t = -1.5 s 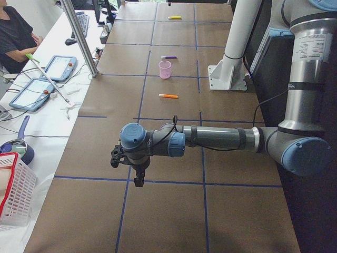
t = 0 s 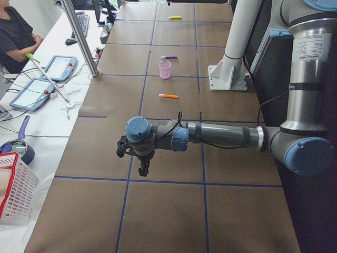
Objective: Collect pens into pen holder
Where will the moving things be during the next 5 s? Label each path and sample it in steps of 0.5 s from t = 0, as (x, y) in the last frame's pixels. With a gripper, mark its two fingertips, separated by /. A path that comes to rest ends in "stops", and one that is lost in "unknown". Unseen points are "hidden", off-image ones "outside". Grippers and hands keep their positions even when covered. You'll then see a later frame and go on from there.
green pen: hidden hidden (164, 133) (164, 133) (164, 133) (164, 133) (164, 133) (164, 133) (164, 133) (164, 134) (159, 126)
robot's left gripper: (146, 173)/(151, 155) (147, 151)/(152, 136) (152, 139)/(159, 127) (154, 140)/(161, 130) (158, 138)/(163, 128) (161, 136)/(166, 127) (160, 138)/(165, 129) (161, 138)/(165, 130) (162, 137)/(165, 132) (163, 136)/(165, 133) (161, 131)/(162, 129)

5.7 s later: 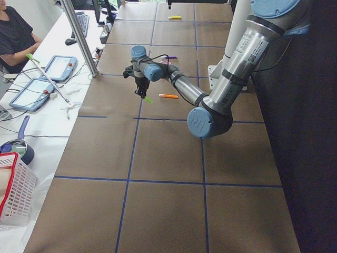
green pen: (145, 98) (135, 80) (142, 68) (149, 57) (155, 55) (160, 60) (164, 65) (165, 67) stops
robot's left gripper: (144, 100)/(145, 98) (135, 83)/(136, 81) (134, 70)/(135, 68) (144, 57)/(145, 56) (160, 52)/(161, 51) (163, 55)/(164, 54) (162, 58)/(164, 55) (158, 58)/(163, 52) (146, 62)/(153, 55) (144, 66)/(150, 59) (144, 66)/(150, 59)
robot's right gripper: (170, 10)/(171, 6) (170, 10)/(171, 6) (170, 10)/(171, 6) (170, 11)/(171, 7) (170, 11)/(171, 7) (171, 11)/(171, 7) (171, 11)/(171, 7) (171, 12)/(172, 8) (169, 14)/(169, 11) (169, 18)/(169, 14) (171, 20)/(172, 16)

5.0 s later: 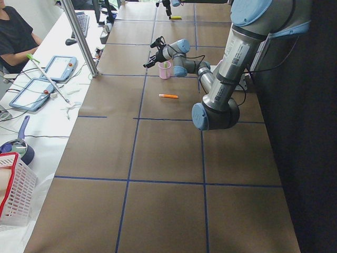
yellow pen: (175, 17) (175, 17) (174, 17) (173, 15) (172, 14) (168, 16) (162, 21) (156, 25) (156, 32) (158, 38) (160, 44)
robot's left gripper: (144, 66)/(150, 59) (144, 67)/(150, 60) (144, 68)/(150, 61) (144, 68)/(150, 61) (144, 68)/(151, 61) (144, 68)/(151, 61) (144, 68)/(150, 61) (141, 76)/(147, 68) (140, 83)/(147, 75) (144, 87)/(151, 79) (146, 88)/(152, 80)
robot's right gripper: (171, 20)/(171, 16) (173, 21)/(173, 18) (174, 20)/(174, 18) (174, 20)/(174, 19) (173, 17)/(173, 16) (166, 14)/(166, 14) (157, 18)/(157, 17) (153, 25)/(152, 25) (155, 36)/(154, 35) (158, 45)/(158, 44) (160, 50)/(159, 49)

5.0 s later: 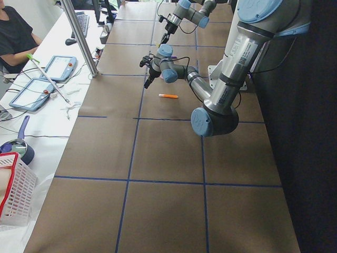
orange pen: (168, 96) (168, 96) (168, 96) (168, 96) (168, 96) (168, 96) (168, 96) (168, 96) (168, 95) (167, 90) (165, 85)
robot's left gripper: (146, 88)/(152, 80) (150, 90)/(156, 82) (152, 91)/(157, 82) (158, 94)/(164, 85) (161, 96)/(165, 87) (160, 98)/(164, 89) (161, 99)/(164, 93) (162, 99)/(164, 95) (162, 99)/(164, 95) (164, 98)/(165, 96) (163, 94)/(164, 92)
robot's right gripper: (159, 50)/(159, 49) (161, 55)/(161, 54) (160, 58)/(160, 57) (162, 56)/(162, 53) (164, 43)/(164, 40) (164, 35)/(165, 32) stops

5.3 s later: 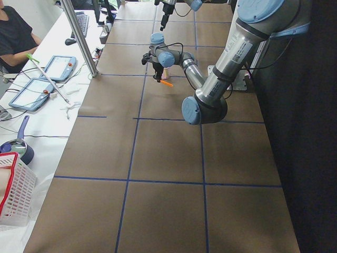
orange pen: (164, 82) (157, 66) (156, 58) (158, 58) (160, 63) (163, 67) stops
robot's left gripper: (159, 82)/(160, 81) (149, 63)/(150, 61) (152, 54)/(153, 53) (156, 55)/(156, 54) (158, 58)/(159, 56) (157, 58)/(160, 53) (151, 67)/(154, 62) (146, 78)/(149, 73) stops
robot's right gripper: (162, 32)/(164, 29) (162, 32)/(164, 29) (162, 32)/(164, 29) (161, 33)/(164, 30) (161, 33)/(164, 30) (162, 37)/(165, 33) (166, 46)/(169, 42) (166, 53)/(168, 47) (165, 58)/(167, 52) (168, 59)/(169, 56) (169, 59)/(169, 57)

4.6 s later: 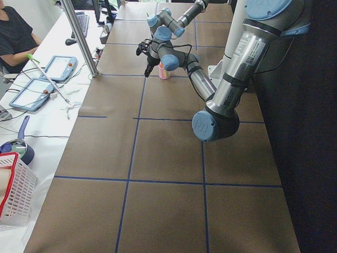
robot's left gripper: (147, 77)/(150, 71) (146, 77)/(149, 71) (146, 77)/(149, 72) (146, 77)/(149, 72) (146, 77)/(149, 71) (146, 77)/(149, 71) (146, 77)/(149, 71) (146, 77)/(149, 71) (146, 80)/(149, 73) (143, 88)/(147, 83) (137, 105)/(143, 98)
robot's right gripper: (168, 59)/(169, 57) (169, 60)/(169, 57) (169, 59)/(170, 58) (168, 57)/(169, 56) (166, 52)/(166, 51) (164, 52)/(164, 51) (160, 56)/(160, 54) (161, 61)/(161, 58) (162, 60)/(161, 52) (157, 46)/(157, 39) (157, 28)/(157, 23)

